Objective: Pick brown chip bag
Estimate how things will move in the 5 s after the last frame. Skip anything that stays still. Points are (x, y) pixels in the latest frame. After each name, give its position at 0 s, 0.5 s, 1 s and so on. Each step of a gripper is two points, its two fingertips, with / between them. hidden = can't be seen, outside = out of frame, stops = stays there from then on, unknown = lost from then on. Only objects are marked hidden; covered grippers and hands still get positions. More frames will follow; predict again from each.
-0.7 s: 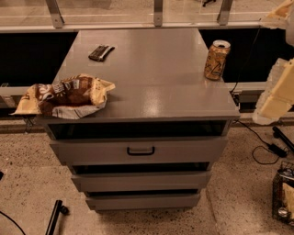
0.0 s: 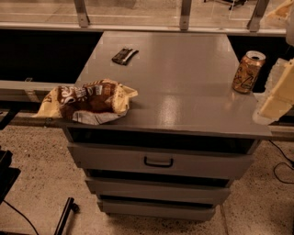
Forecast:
brown chip bag: (88, 102) (105, 112) (101, 123) stops
robot gripper: (261, 120)/(262, 22) (261, 120)/(262, 22) (260, 120)/(264, 21) (253, 118)/(251, 17) (227, 119)/(216, 16) (199, 121)/(179, 20) (184, 127)/(161, 31) (168, 135)/(146, 48) (151, 151)/(135, 79) (143, 152)/(132, 90) (133, 146)/(130, 111)

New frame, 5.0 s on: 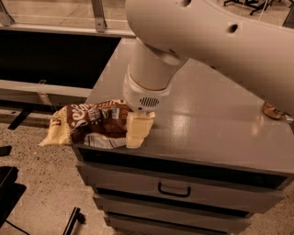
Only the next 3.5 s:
brown chip bag: (99, 124) (96, 125) (105, 122) (122, 117) (142, 110) (137, 108) (133, 106) (130, 105)
robot gripper: (133, 146)/(130, 111) (131, 141)/(129, 122) (137, 130)/(136, 119) (149, 116)/(148, 106) (164, 100)/(164, 90) (162, 98)/(161, 88) (159, 96)/(158, 86) (157, 94)/(157, 84)

